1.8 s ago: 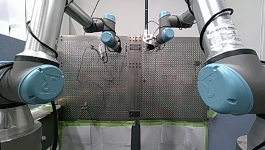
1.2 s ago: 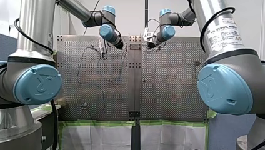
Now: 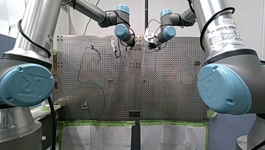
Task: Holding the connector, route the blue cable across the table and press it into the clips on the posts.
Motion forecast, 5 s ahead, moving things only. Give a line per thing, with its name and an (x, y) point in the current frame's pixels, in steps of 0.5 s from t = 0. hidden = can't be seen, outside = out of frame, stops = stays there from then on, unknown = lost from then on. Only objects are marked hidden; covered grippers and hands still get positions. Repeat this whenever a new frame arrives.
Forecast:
blue cable with connector: (104, 73) (105, 73) (105, 73) (105, 73) (105, 73) (106, 73) (106, 74) (108, 75) (109, 75) (110, 76) (111, 76)
robot's left gripper: (133, 42) (136, 46) (137, 50) (137, 48) (135, 50) (135, 49) (135, 56) (137, 70) (137, 76) (137, 88) (139, 89)
robot's right gripper: (150, 46) (150, 46) (150, 46) (150, 46) (150, 48) (150, 54) (151, 61) (153, 68) (154, 73) (155, 79) (158, 80)

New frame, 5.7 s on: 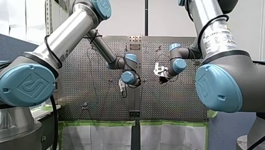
robot's left gripper: (139, 81) (138, 82) (136, 81) (136, 82) (139, 79) (141, 79) (150, 78) (156, 82) (157, 76) (157, 82) (157, 82)
robot's right gripper: (161, 80) (164, 80) (168, 78) (168, 77) (170, 77) (171, 78) (172, 78) (174, 75) stops

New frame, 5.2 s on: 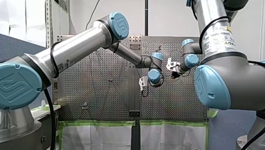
blue cable with connector: (116, 75) (116, 74) (118, 72) (119, 70) (120, 68) (120, 67) stops
robot's left gripper: (158, 82) (158, 81) (157, 69) (158, 60) (156, 56) (155, 50) (157, 49) (154, 52) (151, 52) (151, 51) (154, 52)
robot's right gripper: (173, 75) (173, 75) (173, 66) (172, 58) (172, 51) (171, 48) (171, 44) (171, 47) (173, 46) stops

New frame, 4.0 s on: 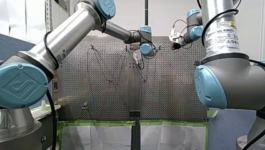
robot's left gripper: (151, 52) (151, 51) (154, 52) (155, 55) (155, 54) (155, 49) (149, 42) (146, 37) (144, 30) (143, 39) (142, 46)

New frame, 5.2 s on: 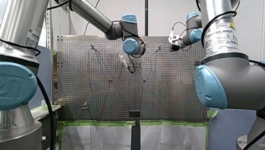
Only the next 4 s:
robot's left gripper: (141, 48) (139, 54) (136, 60) (132, 66) (128, 71) (126, 73) stops

